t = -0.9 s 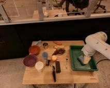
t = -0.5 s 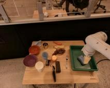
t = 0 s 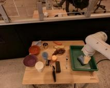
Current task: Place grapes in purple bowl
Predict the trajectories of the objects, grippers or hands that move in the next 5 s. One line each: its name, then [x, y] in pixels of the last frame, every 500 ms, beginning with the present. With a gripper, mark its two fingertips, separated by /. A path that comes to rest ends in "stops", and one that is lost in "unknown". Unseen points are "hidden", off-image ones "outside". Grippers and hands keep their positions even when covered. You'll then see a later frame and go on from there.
robot's right gripper: [85, 63]/[82, 51] [85, 63]/[82, 51] [85, 63]/[82, 51] [85, 63]/[82, 51] [84, 63]/[81, 51] [73, 62]/[69, 50] [72, 62]/[67, 50] [71, 60]/[67, 49] [67, 56]/[64, 45] [63, 56]/[59, 46] [61, 56]/[57, 47]

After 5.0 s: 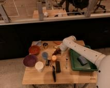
bunch of dark red grapes: [59, 52] [59, 52] [60, 52] [60, 52] [61, 50] [57, 46] [54, 44] [52, 43] [48, 43] [36, 46] [30, 51]
robot's right gripper: [61, 56]/[57, 47] [61, 56]/[57, 48] [61, 56]/[58, 50] [60, 53]/[60, 51] [60, 49]/[60, 48] [58, 44]/[57, 43] [52, 40]/[52, 40] [52, 40]/[51, 40] [49, 40]/[48, 40] [35, 43]/[35, 43] [29, 48]/[28, 48]

